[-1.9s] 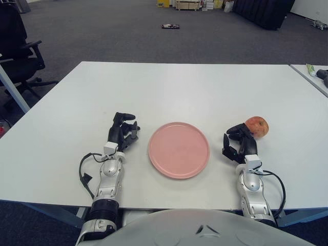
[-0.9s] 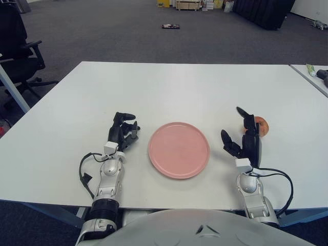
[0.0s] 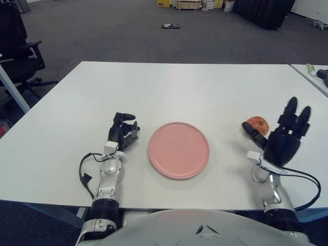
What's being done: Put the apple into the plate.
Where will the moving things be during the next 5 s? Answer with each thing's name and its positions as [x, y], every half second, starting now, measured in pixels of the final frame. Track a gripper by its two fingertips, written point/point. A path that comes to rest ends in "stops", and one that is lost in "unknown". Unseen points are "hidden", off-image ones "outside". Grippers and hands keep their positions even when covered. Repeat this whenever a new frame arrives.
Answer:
red apple: [256, 127] [256, 127] [256, 127] [256, 125] [253, 119] [252, 117] [252, 117] [252, 116] [250, 114] [246, 114] [243, 113]
right gripper: [243, 123]/[294, 97] [247, 120]/[299, 103] [243, 115]/[289, 102] [239, 112]/[279, 101] [235, 116]/[270, 102] [237, 122]/[267, 104] [240, 125]/[266, 111] [242, 126]/[264, 115] [243, 122]/[262, 116] [246, 121]/[259, 117] [248, 119]/[256, 118]

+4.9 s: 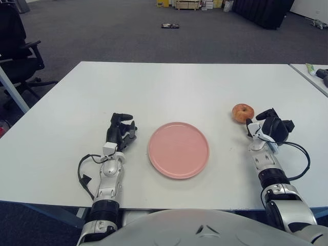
right gripper: [248, 119]/[256, 118] [248, 117]/[256, 115] [246, 112]/[255, 109] [236, 110]/[255, 97] [226, 109]/[252, 87] [219, 106]/[245, 81] [221, 104]/[242, 83] [226, 106]/[242, 93] [231, 108]/[245, 99] [233, 108]/[247, 102] [234, 108]/[249, 103]

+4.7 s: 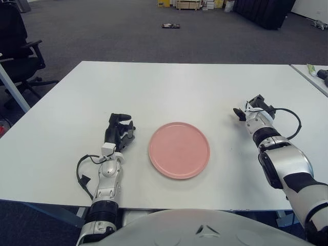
right gripper: [234, 109]/[248, 103] [235, 108]/[249, 103] [236, 108]/[250, 103] [237, 110]/[248, 104] [238, 110]/[247, 103] [240, 107]/[247, 101] [242, 101]/[249, 95] [239, 94]/[246, 88] [234, 94]/[241, 87] [233, 104]/[244, 91] [236, 116]/[252, 97]

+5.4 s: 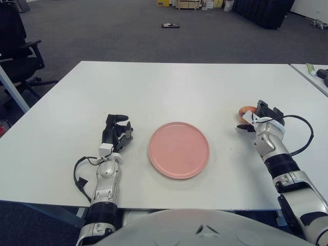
red apple: [250, 115] [248, 112] [241, 108] [229, 102] [222, 99] [219, 101] [217, 103] [216, 104] [215, 104] [214, 103] hidden
right gripper: [237, 127]/[259, 101] [237, 123]/[259, 101] [235, 119]/[256, 103] [235, 117]/[250, 108] [235, 116]/[245, 110] [234, 115]/[242, 110] [233, 115]/[240, 109] [226, 113]/[233, 106] [219, 109]/[228, 101] [210, 105]/[225, 86] [204, 105]/[220, 81]

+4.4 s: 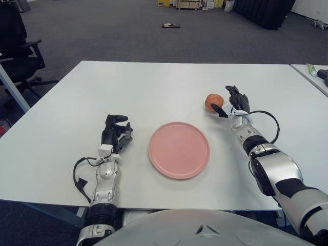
red apple: [214, 103] hidden hidden hidden [230, 104] [234, 104] [237, 104] [238, 105] [240, 106] stops
right gripper: [212, 105]/[226, 87] [206, 105]/[221, 82] [199, 105]/[215, 77] [201, 103]/[218, 78] [203, 100]/[221, 79] [211, 103]/[231, 84] [218, 106]/[239, 87] [218, 107]/[240, 88] [221, 107]/[240, 90] [226, 108]/[239, 96] [227, 108]/[237, 97]

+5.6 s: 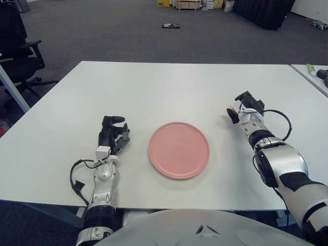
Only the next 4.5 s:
red apple: [240, 108] [239, 109] [242, 111] [249, 115] [244, 115] [238, 114] [241, 116] hidden hidden [251, 113]
right gripper: [228, 109]/[235, 99] [226, 105]/[232, 98] [222, 97]/[227, 91] [215, 84]/[220, 78] [211, 85]/[214, 76] [208, 88]/[211, 78] [217, 100]/[226, 83] [221, 113]/[238, 87] [222, 115]/[244, 88] [230, 116]/[253, 92]

